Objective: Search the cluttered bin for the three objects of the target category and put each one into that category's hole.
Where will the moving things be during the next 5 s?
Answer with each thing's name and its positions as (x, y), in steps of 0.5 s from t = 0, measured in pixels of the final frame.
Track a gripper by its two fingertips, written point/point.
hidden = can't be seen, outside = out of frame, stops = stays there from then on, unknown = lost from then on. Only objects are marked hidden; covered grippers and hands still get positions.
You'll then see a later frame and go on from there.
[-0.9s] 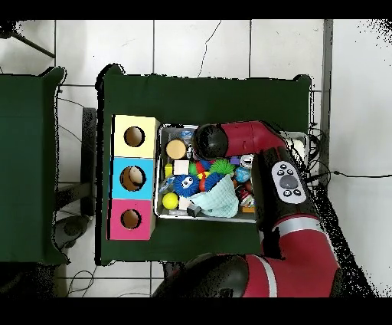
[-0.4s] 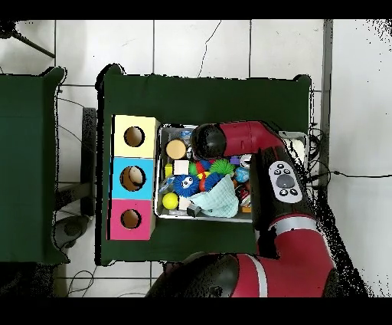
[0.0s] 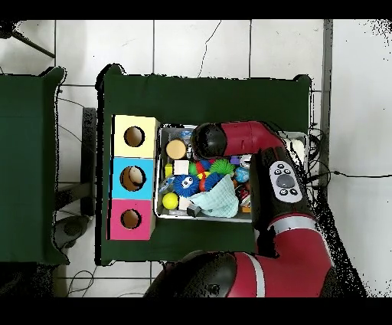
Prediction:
gripper: (210, 133)/(217, 134) (215, 134)/(215, 134) (216, 134)/(216, 134) (217, 134)/(217, 134) (219, 131)/(219, 131) (218, 125)/(218, 125) (220, 125)/(220, 125) (228, 121)/(228, 121) (244, 116)/(244, 116) (245, 111)/(245, 111) (222, 103)/(222, 103)

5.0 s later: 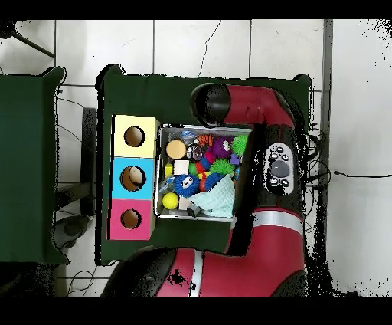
gripper: (222, 103)/(222, 103) (203, 102)/(203, 102) (215, 103)/(215, 103) (223, 115)/(223, 115) (215, 115)/(215, 115) (210, 117)/(210, 117) (203, 125)/(203, 125) (194, 135)/(194, 135) (200, 144)/(200, 144) (218, 139)/(218, 139) (214, 138)/(214, 138)

